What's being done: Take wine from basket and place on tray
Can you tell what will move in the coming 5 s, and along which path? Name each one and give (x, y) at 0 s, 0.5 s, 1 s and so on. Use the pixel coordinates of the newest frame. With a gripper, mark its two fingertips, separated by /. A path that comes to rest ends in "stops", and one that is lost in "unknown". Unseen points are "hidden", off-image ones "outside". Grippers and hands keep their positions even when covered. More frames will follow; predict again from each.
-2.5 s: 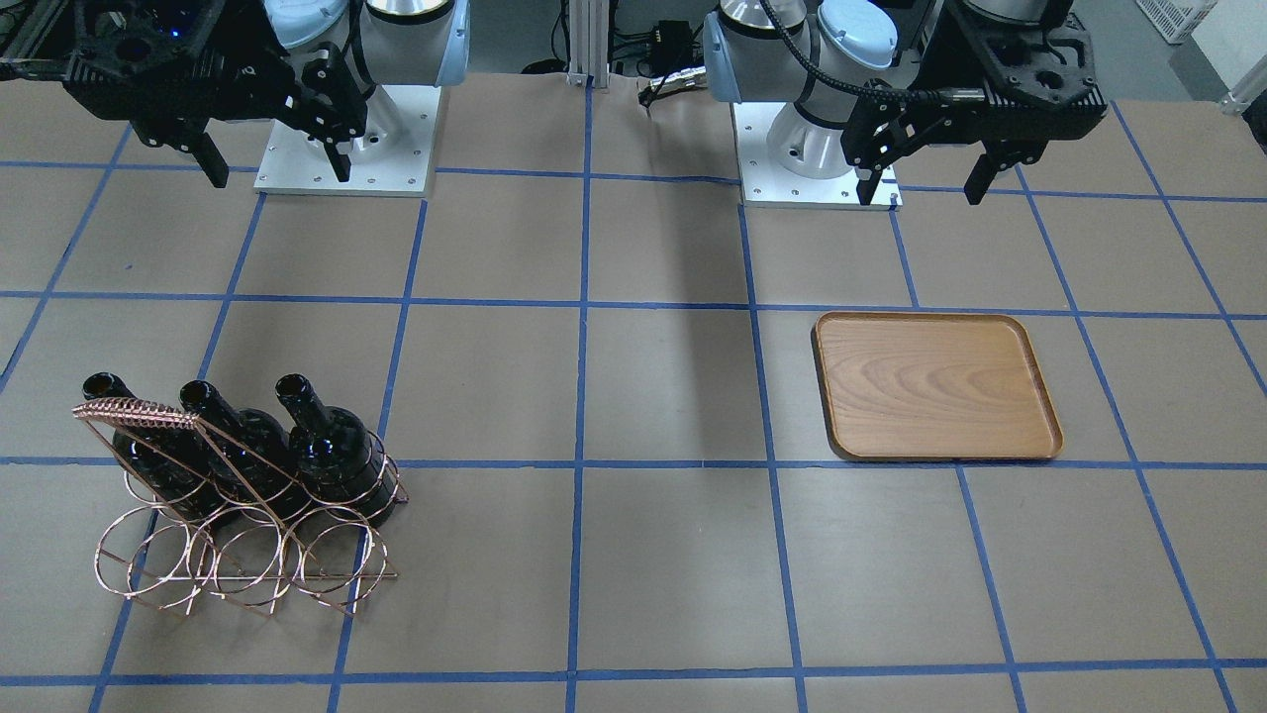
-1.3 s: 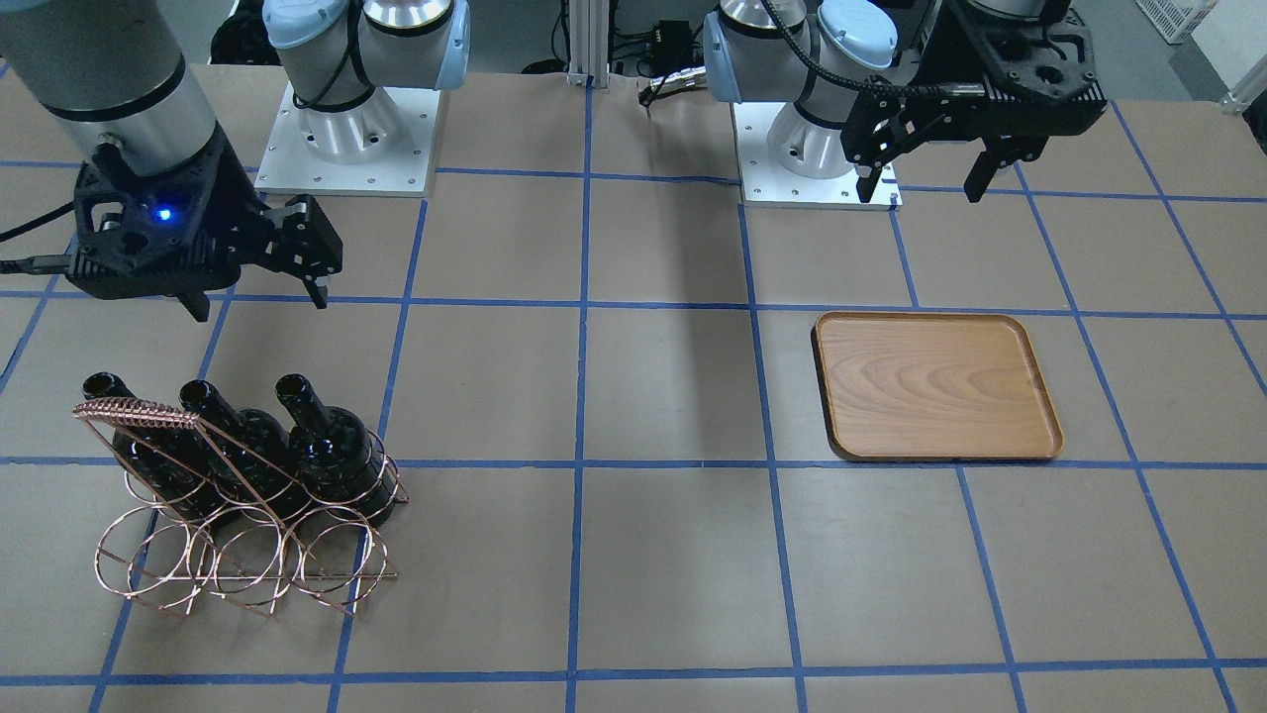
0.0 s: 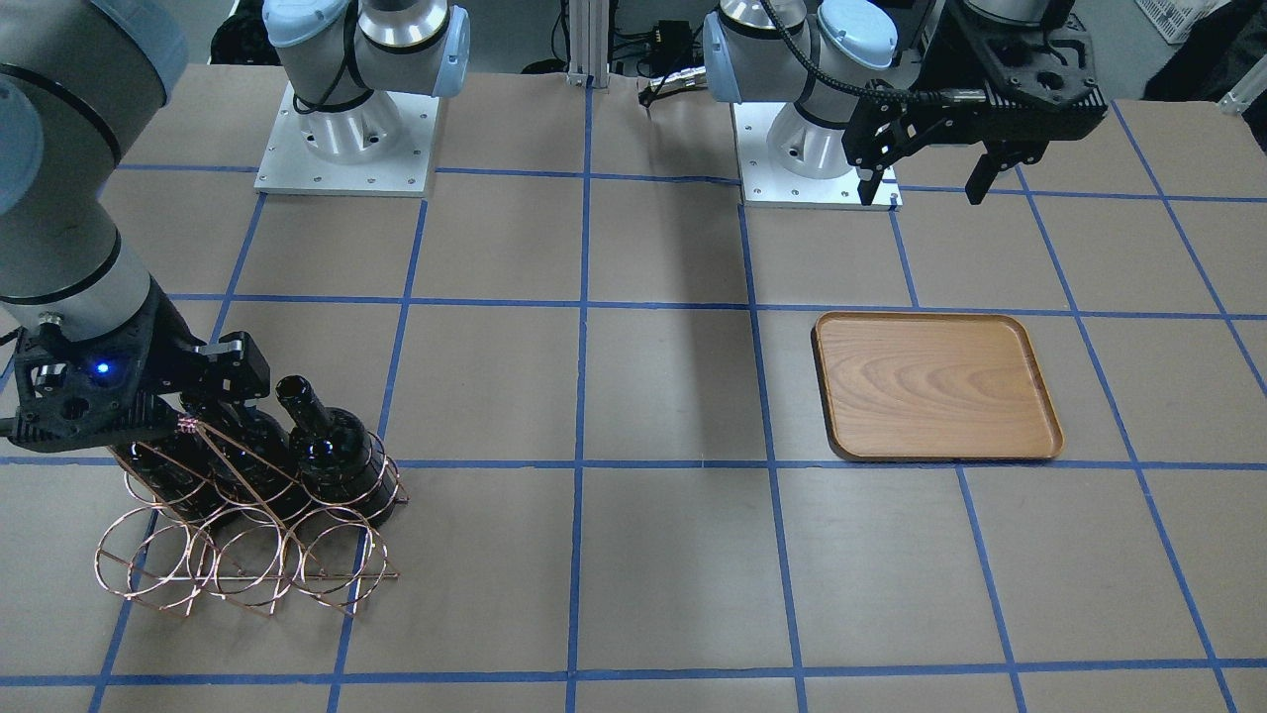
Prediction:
dark wine bottle: (244, 450) (239, 455) (238, 458) (238, 458) (238, 458) (238, 458) (203, 405) (219, 334) (366, 251) (569, 301) (633, 352)
robot's right gripper: (252, 412)/(154, 426) (238, 417)/(150, 431) (239, 414)/(145, 424) (249, 415)/(159, 421) (248, 405)/(187, 406) (230, 421)/(194, 422) (197, 394)/(158, 395) (162, 240)/(117, 239) (381, 157)/(341, 153) (590, 236)/(556, 231) (651, 291)/(621, 287)

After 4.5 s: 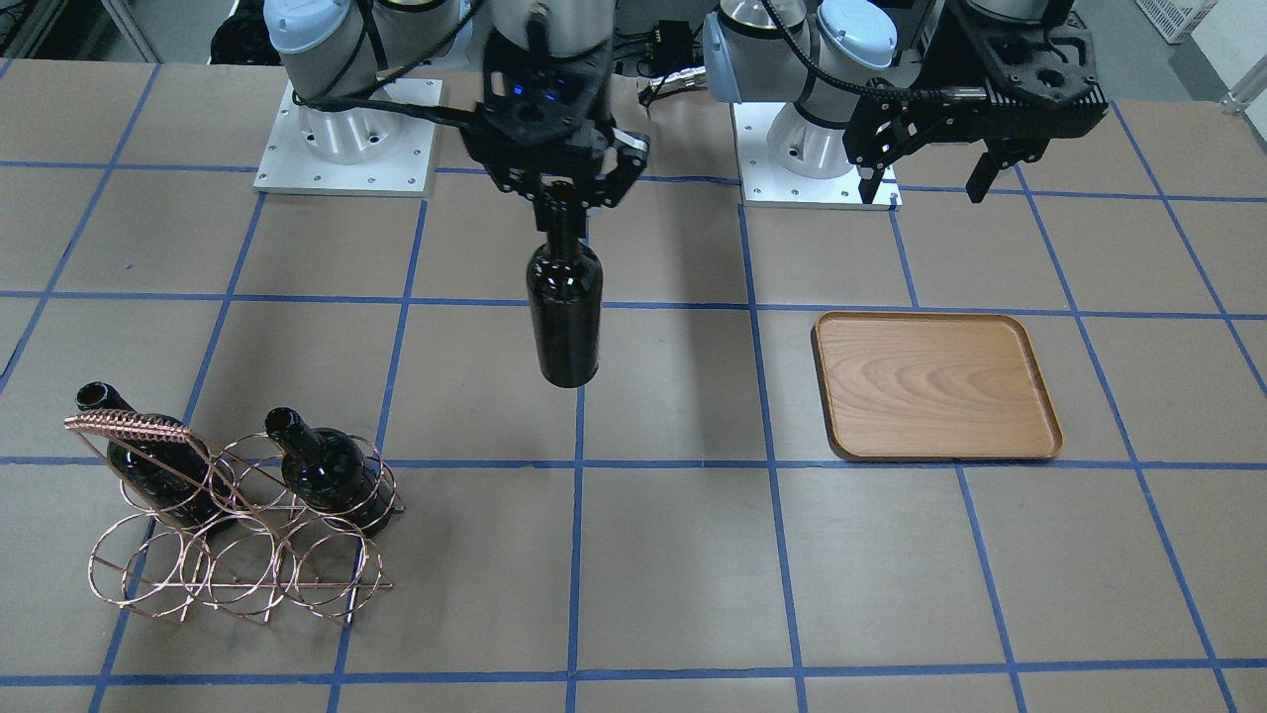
dark wine bottle: (564, 297) (628, 349) (638, 358) (641, 361) (643, 364) (643, 364) (643, 364) (643, 364) (643, 364) (643, 364) (669, 363)
robot's left gripper: (966, 198)/(868, 199) (966, 198)/(868, 198) (966, 197)/(868, 198) (966, 197)/(869, 198) (963, 201)/(866, 202) (873, 221)/(777, 228) (687, 228)/(594, 229) (728, 276)/(636, 274) (721, 304)/(637, 308) (689, 312)/(611, 315) (664, 318)/(635, 317)
robot's right gripper: (579, 230)/(545, 225) (652, 289)/(621, 285) (656, 307)/(626, 304) (640, 287)/(563, 286) (427, 190)/(313, 197) (347, 171)/(232, 185) (344, 195)/(234, 208) stops

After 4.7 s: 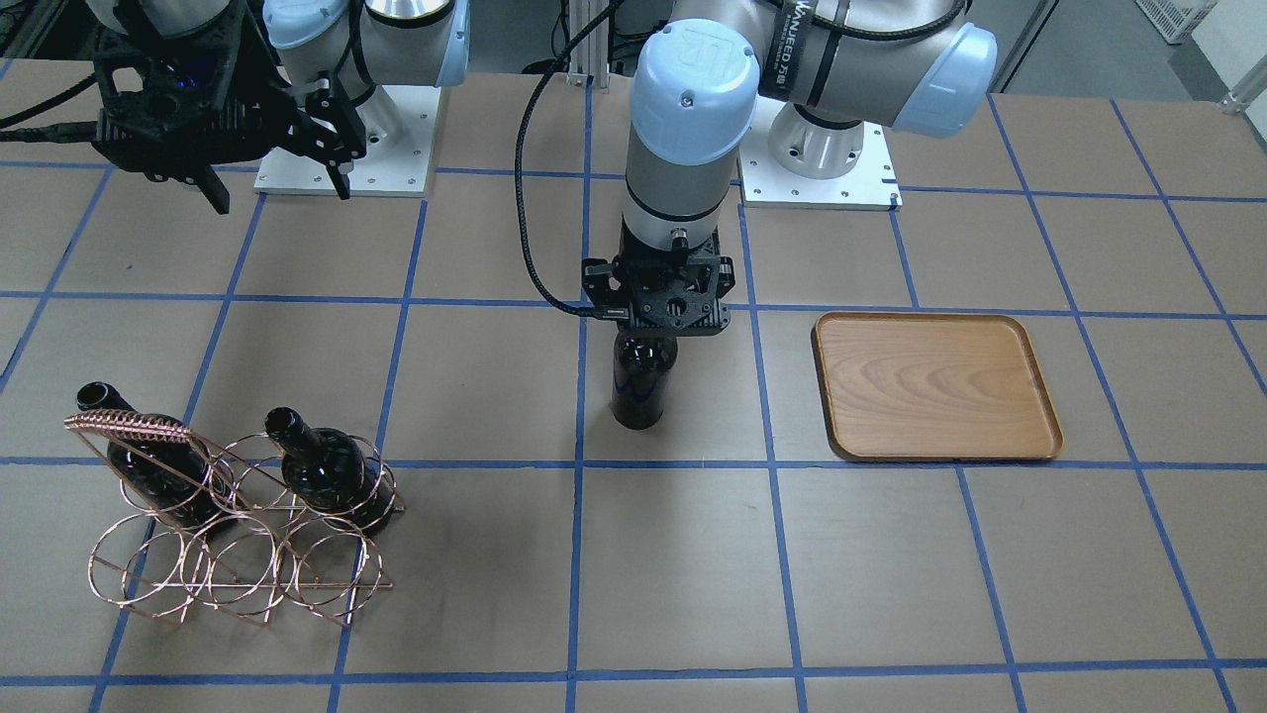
dark wine bottle: (643, 364) (693, 362) (752, 356) (831, 343) (910, 330) (966, 324) (960, 333) stops
robot's left gripper: (674, 317)/(621, 318) (682, 315)/(652, 314) (803, 312)/(772, 309) (996, 322)/(965, 320) (1039, 278)/(1010, 276) (1025, 276)/(999, 273) (1025, 281)/(996, 278) (1060, 278)/(985, 272) (1058, 268)/(975, 268) (971, 248)/(885, 256) (877, 231)/(789, 241)

